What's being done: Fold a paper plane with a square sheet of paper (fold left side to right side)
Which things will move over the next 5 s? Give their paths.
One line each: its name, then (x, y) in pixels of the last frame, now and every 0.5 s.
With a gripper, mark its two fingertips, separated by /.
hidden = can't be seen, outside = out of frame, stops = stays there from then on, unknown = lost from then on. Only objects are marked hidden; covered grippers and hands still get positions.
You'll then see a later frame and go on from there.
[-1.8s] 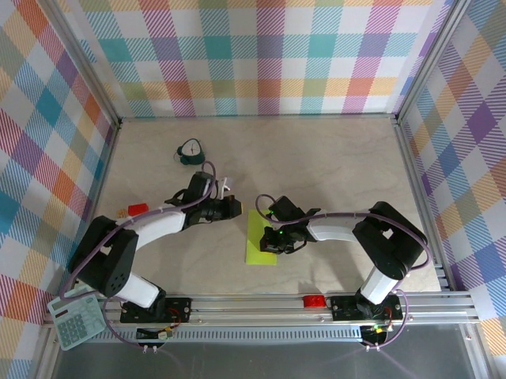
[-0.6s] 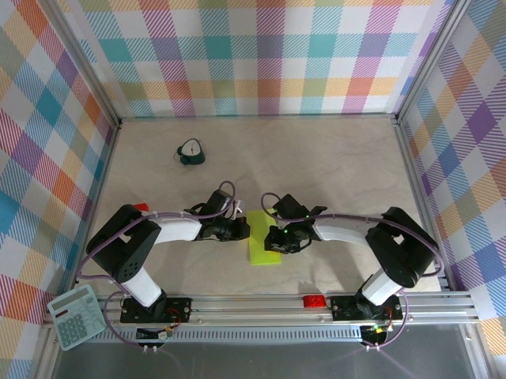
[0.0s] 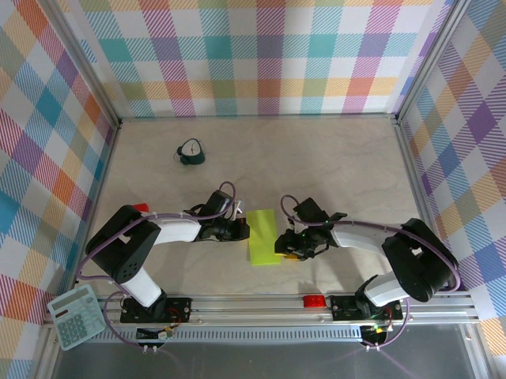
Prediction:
robot's left gripper: (249, 234)/(249, 234) (249, 234)/(249, 234) (249, 234)/(249, 234) (249, 234)/(250, 234) (247, 229)/(248, 229) (252, 238)/(263, 245) (270, 251)/(281, 264) (267, 251)/(276, 261) (271, 253)/(272, 253) (266, 251)/(267, 251) (265, 250)/(265, 250)
robot's right gripper: (277, 253)/(286, 256) (274, 253)/(280, 255) (272, 237)/(277, 239) (274, 233)/(276, 234) (275, 233)/(275, 233) (275, 233)/(275, 233) (275, 233)/(275, 233) (275, 233)/(275, 233) (274, 231)/(276, 233) (279, 211)/(283, 213) (279, 247)/(279, 247)

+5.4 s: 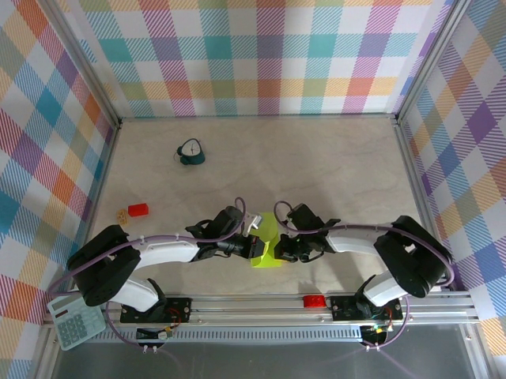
robot's left gripper: (265, 248)/(265, 248) (260, 248)/(260, 248) (256, 249)/(256, 249) (253, 247)/(253, 247) (252, 245)/(252, 245) (252, 245)/(253, 245) (251, 245)/(252, 245) (253, 245)/(253, 245) stops
robot's right gripper: (276, 258)/(276, 258) (273, 258)/(274, 258) (273, 258)/(274, 258) (273, 258)/(274, 258) (273, 258)/(274, 258) (273, 258)/(273, 258) (273, 258)/(273, 258) (273, 258)/(274, 258) (266, 249)/(267, 249) (260, 245)/(260, 245) (262, 247)/(263, 247)

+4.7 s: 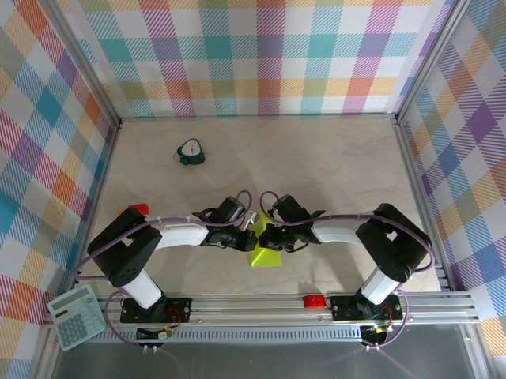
robot's left gripper: (254, 244)/(255, 245) (255, 244)/(256, 244) (248, 234)/(253, 236) (256, 253)/(256, 253) (260, 259)/(260, 259) (259, 259)/(259, 259) stops

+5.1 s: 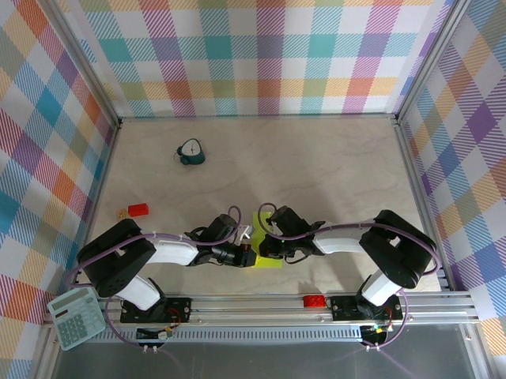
robot's left gripper: (257, 262)/(257, 262) (257, 261)/(257, 261) (257, 261)/(257, 261) (257, 261)/(257, 261) (263, 252)/(263, 252) (268, 256)/(268, 256) (268, 255)/(268, 255) (267, 256)/(267, 256) (261, 261)/(261, 261) (257, 263)/(257, 264) (245, 252)/(253, 253)
robot's right gripper: (262, 252)/(262, 252) (272, 245)/(272, 245) (284, 239)/(284, 239) (275, 243)/(275, 243) (277, 245)/(277, 245) (275, 245)/(275, 245) (275, 245)/(275, 245) (276, 245)/(276, 245) (277, 245)/(277, 245) (277, 245)/(277, 245) (278, 237)/(284, 239)

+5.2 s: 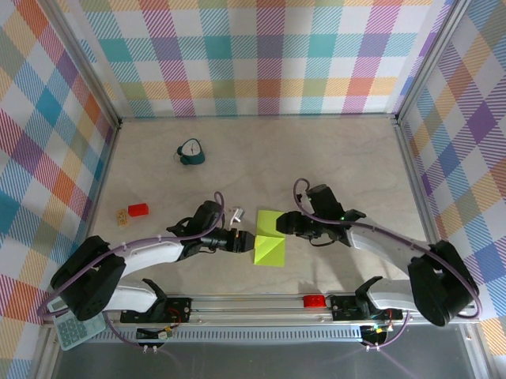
lime green paper: (270, 238) (270, 238) (269, 238) (265, 238) (265, 238) (265, 237) (273, 209) (271, 187) (266, 189) (265, 191) (247, 197)
robot's left gripper: (246, 241)/(256, 243) (254, 239)/(262, 240) (257, 237)/(257, 238) (252, 238)/(253, 238) (247, 237)/(253, 238) (246, 235)/(254, 235) (227, 207)/(244, 208) (241, 193)/(249, 197) (258, 197)/(262, 199) (257, 197)/(257, 197) (242, 201)/(242, 201)
robot's right gripper: (278, 227)/(289, 229) (282, 231)/(300, 235) (278, 233)/(295, 237) (267, 231)/(279, 235) (261, 229)/(270, 232) (267, 231)/(268, 232) (282, 205)/(282, 205) (279, 188)/(279, 188) (274, 189)/(274, 189) (282, 194)/(286, 193) (310, 206)/(334, 208)

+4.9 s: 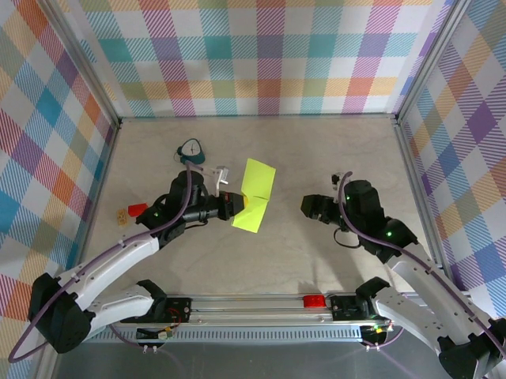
lime green paper: (255, 195) (217, 205) (212, 226) (236, 233) (252, 233) (260, 231) stops
robot's left gripper: (247, 200)/(247, 200) (216, 209)/(216, 209) (213, 228)/(213, 228) (242, 235)/(246, 237) (259, 236)/(265, 238) (267, 228)/(280, 229) (235, 212)/(249, 209) (222, 216)/(237, 213) (230, 226)/(244, 223) (238, 234)/(251, 231) (241, 238)/(252, 235)
robot's right gripper: (304, 201)/(321, 202) (320, 215)/(349, 220) (320, 217)/(349, 224) (319, 221)/(347, 228) (315, 219)/(341, 227) (306, 219)/(329, 227) (285, 226)/(297, 232) (271, 229)/(274, 230) stops

